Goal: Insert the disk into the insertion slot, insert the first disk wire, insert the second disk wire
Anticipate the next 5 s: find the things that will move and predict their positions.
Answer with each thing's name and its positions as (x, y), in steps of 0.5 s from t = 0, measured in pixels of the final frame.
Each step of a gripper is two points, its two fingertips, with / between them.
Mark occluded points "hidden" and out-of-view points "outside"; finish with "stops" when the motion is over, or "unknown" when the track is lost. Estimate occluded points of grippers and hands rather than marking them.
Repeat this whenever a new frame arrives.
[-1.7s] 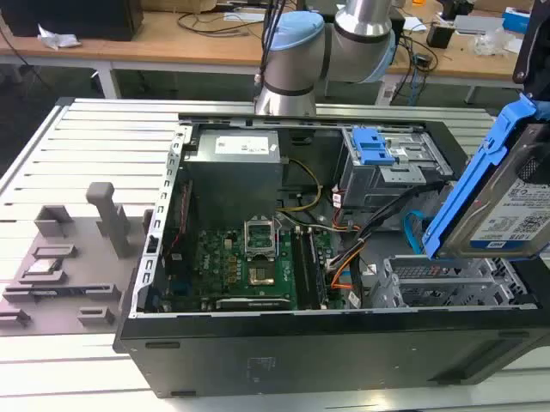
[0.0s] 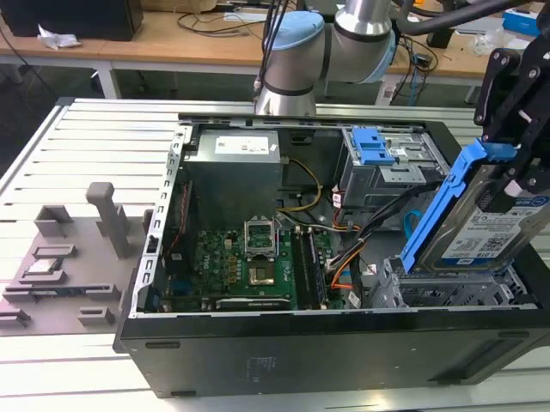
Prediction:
hard disk in blue caddy: (488, 211) (480, 216) (473, 221) (467, 227) (458, 239) (450, 249) (447, 254) (446, 255) (420, 296) stops
black two-finger gripper: (493, 209)/(491, 200) (484, 212)/(482, 203) (477, 216)/(475, 207) (473, 221)/(470, 213) (463, 235)/(460, 227) (454, 247)/(452, 238) (451, 252)/(448, 243) (450, 253)/(448, 245) (452, 257)/(437, 226) (449, 251)/(439, 231) (446, 245)/(442, 236)

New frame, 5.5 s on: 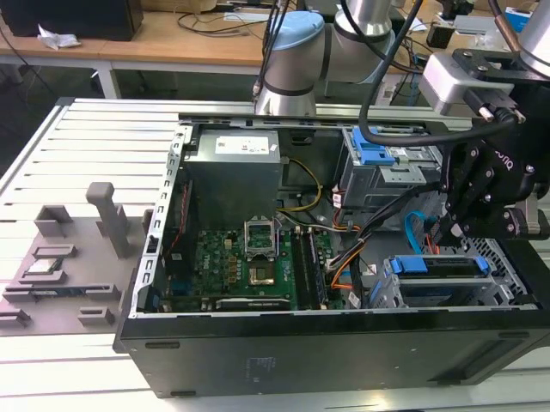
black two-finger gripper: (444, 243)/(443, 238) (459, 243)/(457, 238) (469, 237)/(466, 232) (474, 229)/(470, 223) (465, 221)/(461, 215) (458, 217)/(455, 211) (459, 221)/(453, 210) (460, 224)/(451, 209) (456, 225)/(448, 212) (452, 227)/(445, 215) (449, 225)/(446, 218)

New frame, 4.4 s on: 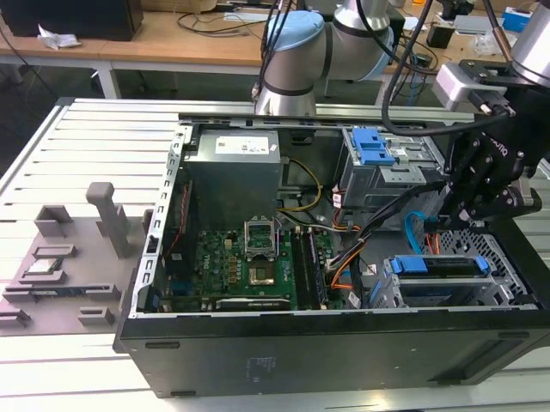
red and orange power cable with black connector: (437, 233) (436, 233) (436, 234) (437, 235) (442, 241) (444, 244) stops
black two-finger gripper: (452, 227)/(444, 215) (450, 225)/(446, 218) (449, 225)/(447, 221) (450, 227)/(449, 223) (458, 245)/(456, 240) (462, 254)/(460, 249) (463, 257)/(461, 253) (463, 260)/(461, 256) stops

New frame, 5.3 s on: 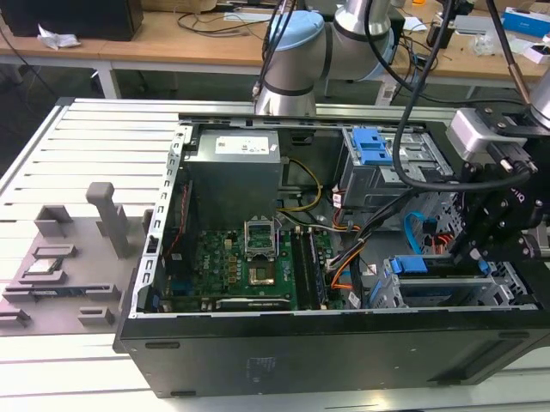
black two-finger gripper: (462, 265)/(457, 257) (467, 262)/(461, 250) (472, 250)/(466, 237) (478, 232)/(471, 220) (480, 232)/(471, 218) (482, 233)/(472, 216) (484, 234)/(472, 214) (479, 234)/(468, 214) (466, 234)/(457, 218) (452, 233)/(446, 222) (439, 233)/(435, 226)

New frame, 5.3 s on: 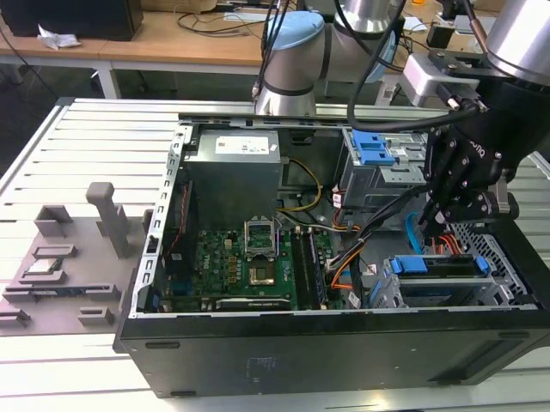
blue SATA data cable: (417, 230) (420, 233) (422, 235) (425, 237) (426, 237) stops
black two-finger gripper: (431, 233)/(428, 228) (434, 241)/(431, 236) (437, 248)/(435, 244) (440, 253)/(437, 249) (443, 256)/(440, 252) (444, 257)/(442, 253) (445, 259)/(442, 255) (445, 261)/(443, 257) (446, 263)/(443, 258) (447, 263)/(443, 255) (451, 261)/(445, 249)

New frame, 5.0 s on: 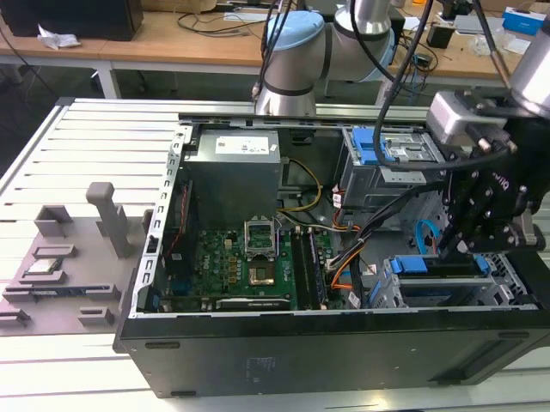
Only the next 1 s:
black two-finger gripper: (451, 261)/(445, 249) (458, 248)/(451, 236) (462, 239)/(455, 227)

